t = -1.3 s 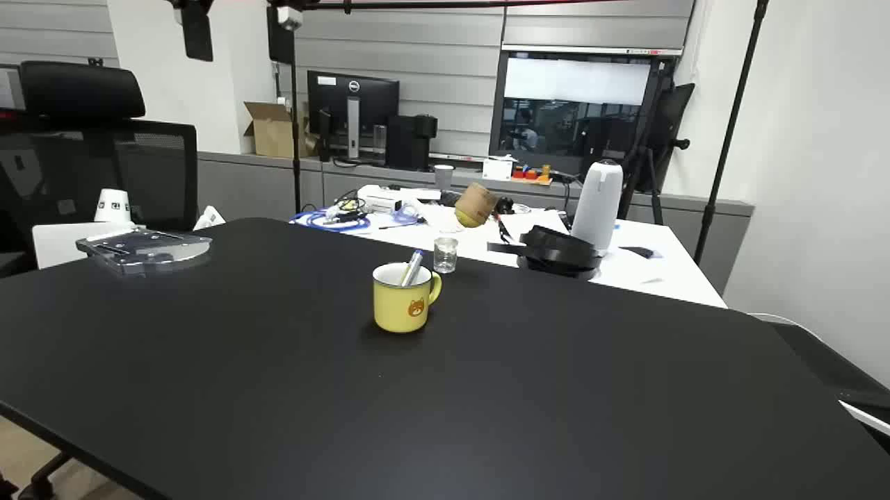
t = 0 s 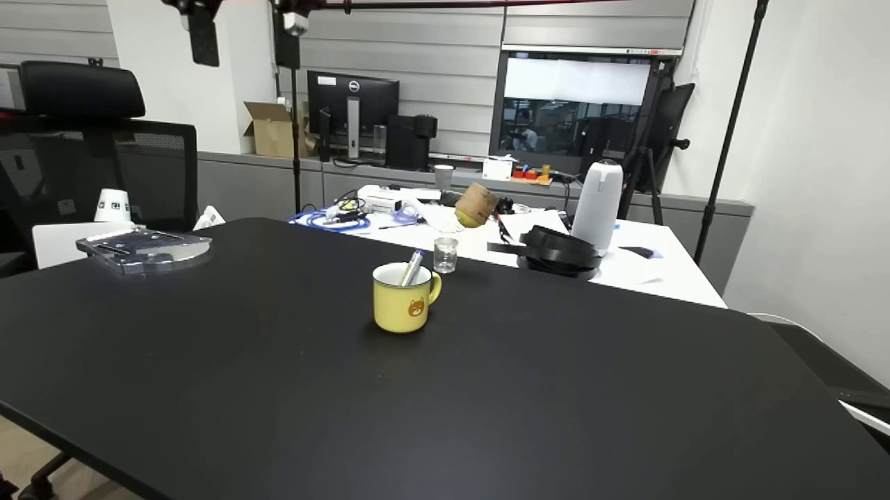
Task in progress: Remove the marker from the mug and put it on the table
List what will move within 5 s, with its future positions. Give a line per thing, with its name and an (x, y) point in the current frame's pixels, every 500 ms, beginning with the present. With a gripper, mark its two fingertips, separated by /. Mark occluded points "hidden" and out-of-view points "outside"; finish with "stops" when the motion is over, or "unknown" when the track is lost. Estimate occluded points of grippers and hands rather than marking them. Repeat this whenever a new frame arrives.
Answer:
marker with blue cap: (403, 287) (403, 287) (403, 287) (403, 287) (403, 287) (403, 287) (403, 287) (402, 285) (401, 275) (403, 234) (379, 206)
gripper: (289, 66)/(214, 65) (385, 117)/(320, 120) (413, 163)/(362, 158) (418, 178)/(370, 172) (438, 233)/(396, 223) (434, 247)/(396, 235) (432, 258)/(400, 248) (419, 260)/(408, 256) (416, 255)/(407, 252) (418, 207)/(409, 205) (393, 175)/(383, 174)

